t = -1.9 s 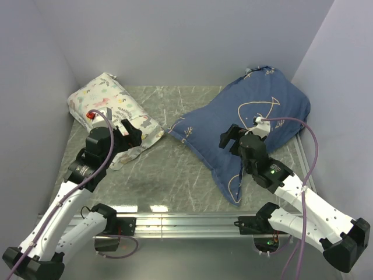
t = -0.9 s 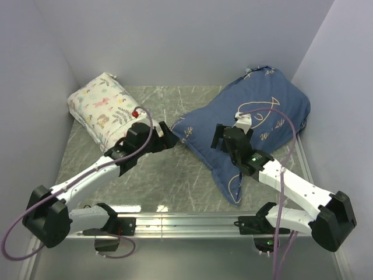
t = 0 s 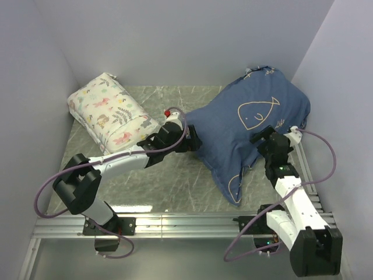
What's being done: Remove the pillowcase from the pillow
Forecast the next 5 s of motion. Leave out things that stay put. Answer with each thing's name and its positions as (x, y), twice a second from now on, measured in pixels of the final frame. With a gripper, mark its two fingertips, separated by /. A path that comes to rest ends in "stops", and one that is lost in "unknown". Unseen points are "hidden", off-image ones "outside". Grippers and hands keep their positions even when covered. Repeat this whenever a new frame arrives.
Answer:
blue pillowcase: (244, 125) (244, 123) (252, 132) (241, 134) (237, 131) (236, 131) (234, 127) (209, 122) (180, 114) (159, 104) (148, 101)
robot's left gripper: (184, 144)/(202, 143) (186, 108)/(206, 105) (194, 120)/(211, 121) (176, 118)/(195, 118) (149, 101)/(170, 97) (167, 146)/(183, 148) (180, 149)/(192, 149) (174, 128)/(174, 128) (128, 101)/(128, 101) (119, 90)/(119, 90) (96, 82)/(104, 75)
robot's right gripper: (255, 135)/(268, 148) (254, 135)/(254, 135) (243, 113)/(243, 113) (213, 102)/(213, 102) (206, 103)/(206, 103) (205, 102)/(205, 102) (206, 101)/(206, 101) (209, 82)/(224, 86) (226, 89)/(243, 95) (231, 112)/(231, 112) (213, 122)/(213, 122)

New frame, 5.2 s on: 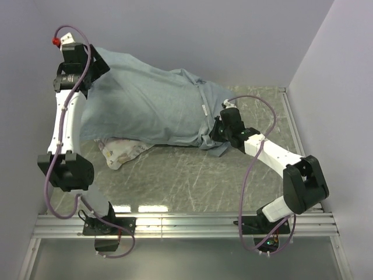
blue pillowcase: (147, 103) (146, 103) (146, 103) (146, 103) (146, 103) (145, 103) (143, 106) (142, 111) (139, 112) (137, 111) (132, 108)
white pillow: hidden hidden hidden (157, 106) (157, 106) hidden (151, 107) (148, 108) (148, 108) (150, 108) (149, 105)
robot's left gripper: (88, 77)/(105, 66) (143, 86)/(166, 84) (181, 118)/(199, 122) (174, 110)/(174, 110) (195, 111)/(213, 117) (201, 122)/(203, 123) (177, 108)/(177, 108) (179, 109)/(179, 109) (179, 109)/(179, 109) (178, 106)/(178, 106) (173, 93)/(173, 93)
robot's right gripper: (210, 135)/(210, 135) (208, 136)/(208, 136) (210, 134)/(214, 135) (230, 133)/(230, 133) (224, 141)/(224, 141) (224, 142)/(224, 142) (229, 137)/(229, 137) (223, 134)/(235, 140) (205, 109)/(219, 112) (229, 119)/(229, 120) (208, 116)/(212, 120)

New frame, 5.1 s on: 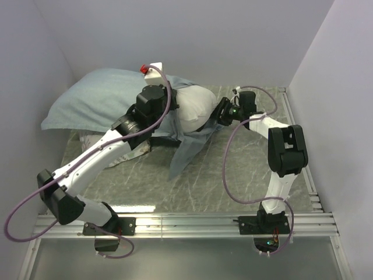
blue pillowcase: (132, 107) (134, 106) (134, 106) (135, 106) (136, 105) (140, 104) (154, 104) (160, 105) (162, 104) (172, 97) (180, 99)
white pillow: (149, 104) (150, 104) (150, 104) (150, 104) (152, 103) (155, 101) (164, 101) (167, 101) (168, 100) (183, 95) (202, 97)
robot's left gripper: (176, 91)/(176, 91) (185, 88)/(185, 88) (188, 87)/(188, 87) (190, 88)/(190, 88) (192, 90)/(192, 90) (176, 76)/(198, 76) (93, 99)/(114, 86) (71, 115)/(85, 97) (83, 91)/(83, 91) (80, 58)/(80, 58) (92, 48)/(92, 48)
robot's right gripper: (207, 116)/(212, 120) (226, 101)/(236, 107) (212, 110)/(226, 114) (198, 112)/(213, 115) (199, 112)/(204, 112) (212, 101)/(212, 101) (223, 101)/(223, 101) (224, 101)/(224, 101) (220, 100)/(220, 100) (236, 85)/(237, 85) (262, 86)/(262, 87)

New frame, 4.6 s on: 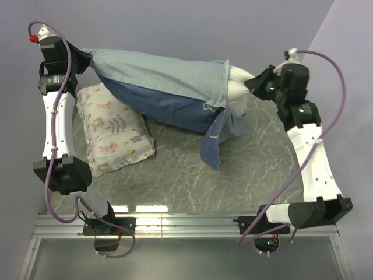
blue pillowcase: (177, 95) (182, 101) (184, 117) (170, 121) (159, 120) (156, 119) (158, 121) (162, 127) (164, 130) (166, 131) (171, 126)
white pillow: (189, 93) (207, 98) (204, 114) (193, 120) (186, 124) (184, 125) (185, 126) (187, 130) (188, 132) (187, 125) (188, 107)
floral patterned pillow: (114, 129) (114, 129) (114, 129) (109, 125) stops
robot's left gripper: (87, 55)/(87, 55) (87, 53)/(87, 53) (103, 62)/(110, 56) (153, 77)/(172, 71) (196, 144)/(215, 147) (199, 145)/(215, 143) (208, 139)/(208, 139) (193, 132)/(194, 132) (184, 128)/(184, 128) (169, 115)/(169, 115) (169, 77)/(169, 77)
robot's right gripper: (248, 82)/(249, 83) (266, 91)/(266, 92) (254, 111)/(254, 111) (225, 134)/(226, 134) (213, 154)/(214, 154) (213, 158)/(213, 158) (217, 138)/(233, 139) (235, 124)/(248, 131) (229, 131)/(230, 132) (232, 132)/(234, 134) (250, 113)/(260, 118)

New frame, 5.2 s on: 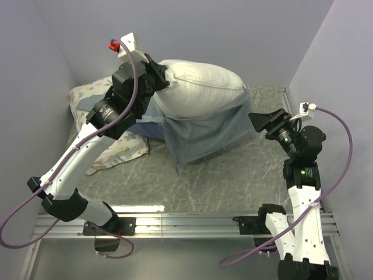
blue pillowcase: (174, 123) (174, 121) (168, 120) (162, 120) (165, 117) (165, 119) (165, 123) (163, 123) (163, 122) (163, 121) (169, 124)
white pillow: (189, 98) (190, 96) (191, 96) (192, 97) (199, 104) (200, 116) (197, 127) (199, 132) (199, 132) (201, 129) (206, 126)
robot's left gripper: (164, 67)/(164, 66) (164, 63)/(164, 63) (165, 63)/(165, 63) (169, 64)/(169, 64) (205, 75)/(205, 75) (220, 124)/(235, 126) (186, 98)/(206, 96) (181, 92)/(199, 95) (199, 101)/(214, 110) (191, 93)/(191, 93) (176, 87)/(176, 87)
robot's right gripper: (250, 113)/(260, 118) (233, 109)/(243, 113) (236, 113)/(236, 113) (220, 120)/(225, 123) (250, 102)/(259, 109) (247, 111)/(259, 117) (225, 122)/(241, 125) (217, 133)/(235, 134) (219, 142)/(219, 142) (228, 136)/(228, 136) (249, 132)/(249, 132)

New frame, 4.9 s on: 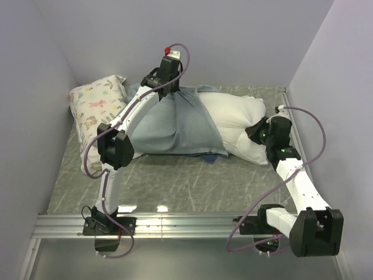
blue pillowcase: (169, 124) (168, 125) (168, 125) (168, 125) (170, 124) (176, 124) (188, 124) (190, 123) (189, 121) (188, 117) (191, 116)
white pillow: (205, 125) (207, 127) (207, 128) (207, 127) (212, 126) (220, 128) (231, 129) (236, 133) (235, 133) (234, 128) (232, 135)
robot's left gripper: (172, 86)/(172, 86) (183, 87)/(184, 87) (183, 83)/(185, 83) (165, 106)/(185, 108) (170, 134)/(178, 135) (145, 102)/(145, 102) (158, 105)/(158, 105) (162, 106)/(162, 106) (163, 102)/(163, 102) (154, 93)/(174, 91) (166, 102)/(185, 103)
robot's right gripper: (248, 130)/(248, 130) (232, 122)/(247, 126) (211, 129)/(227, 129) (217, 126)/(217, 126) (220, 119)/(220, 119) (236, 107)/(236, 107) (240, 108)/(244, 110) (209, 119)/(228, 116) (220, 139)/(221, 138) (216, 110)/(216, 110) (222, 110)/(222, 110)

